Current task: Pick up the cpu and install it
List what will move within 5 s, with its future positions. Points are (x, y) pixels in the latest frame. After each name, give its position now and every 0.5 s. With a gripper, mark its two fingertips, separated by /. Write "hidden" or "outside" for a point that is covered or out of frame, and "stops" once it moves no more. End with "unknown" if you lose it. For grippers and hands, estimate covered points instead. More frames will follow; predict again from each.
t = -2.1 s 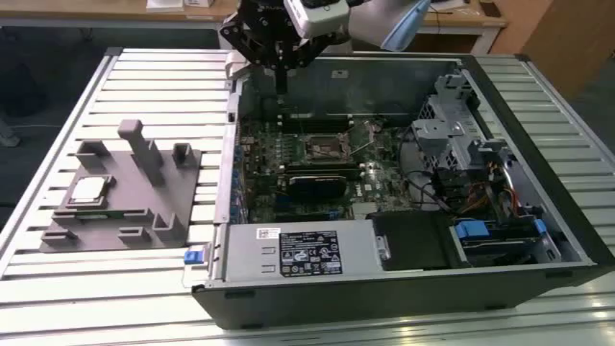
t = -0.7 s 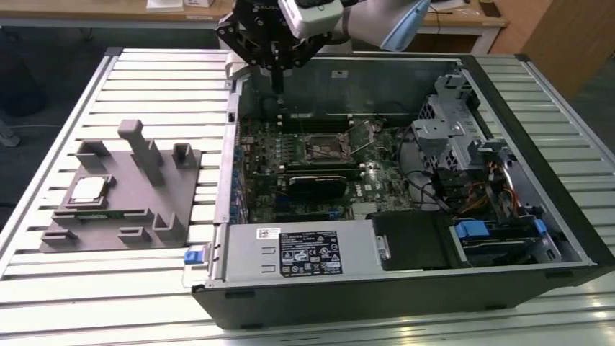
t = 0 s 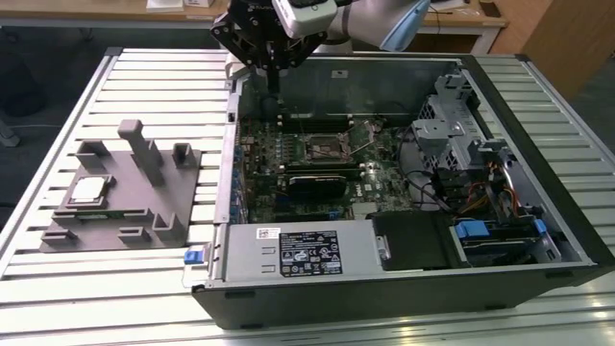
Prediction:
gripper: (275, 95)/(275, 95) (273, 95)/(272, 95) (271, 95)/(271, 95) (270, 95)/(269, 95) (268, 95)/(268, 95) (267, 95)/(267, 95) (266, 95)/(266, 95) (265, 95)/(264, 95) stops

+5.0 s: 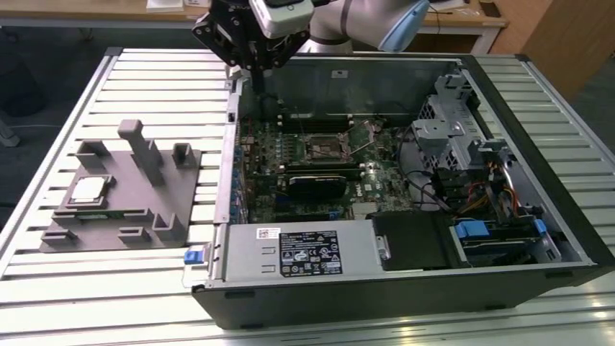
gripper: (261, 96)/(260, 96) (260, 96)/(259, 96) (258, 96)/(258, 96) (257, 96)/(257, 96) (256, 96)/(255, 96) (254, 96)/(254, 96) (253, 96)/(253, 96) (252, 96)/(251, 96) stops

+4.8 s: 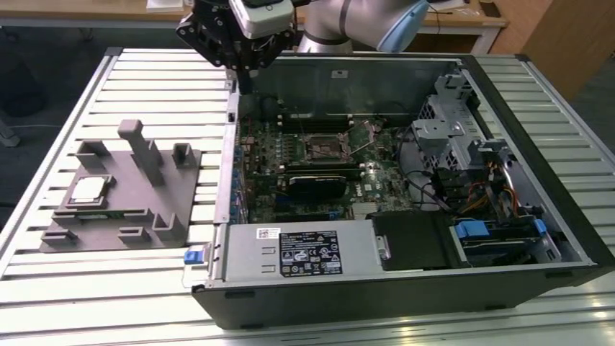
gripper: (248, 96)/(248, 96) (247, 96)/(246, 96) (245, 96)/(244, 96) (243, 96)/(242, 96) (241, 96)/(240, 96) (238, 96)/(238, 96) (236, 96)/(236, 96) (233, 96)/(233, 96) (231, 97)/(230, 97) stops

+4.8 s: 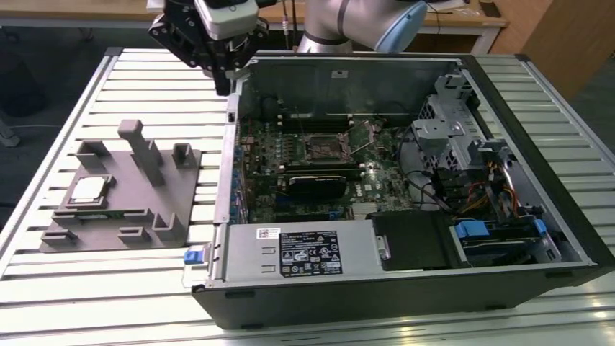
gripper: (227, 97)/(226, 97) (225, 97)/(224, 97) (222, 97)/(222, 97) (219, 97)/(219, 97) (215, 97)/(215, 97) (211, 97)/(211, 97) (207, 97)/(206, 97) (202, 98)/(202, 98) (198, 98)/(197, 98) (194, 98)/(194, 98) (191, 99)/(191, 98)

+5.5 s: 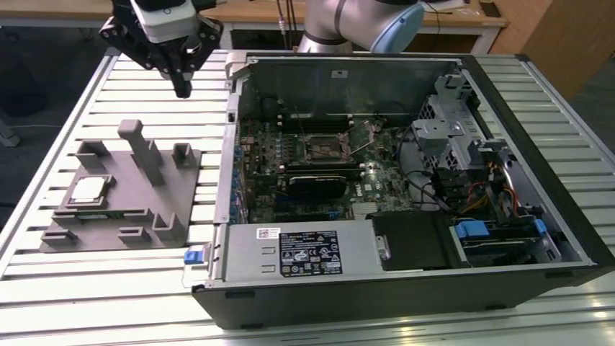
gripper: (188, 99)/(188, 99) (185, 99)/(184, 99) (182, 99)/(181, 99) (179, 99)/(179, 99) (176, 100)/(176, 100) (173, 100)/(173, 100) (170, 100)/(170, 100) (166, 100)/(166, 100) (162, 101)/(161, 101) (157, 101)/(156, 101) (152, 101)/(151, 101)

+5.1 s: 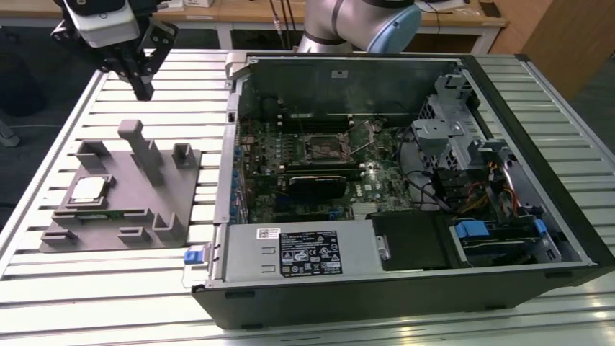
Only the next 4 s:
gripper: (150, 102)/(150, 102) (145, 102)/(145, 102) (140, 103)/(140, 103) (135, 103)/(135, 103) (131, 104)/(131, 104) (127, 104)/(127, 104) (123, 105)/(122, 105) (118, 105)/(118, 105) (113, 106)/(113, 106)

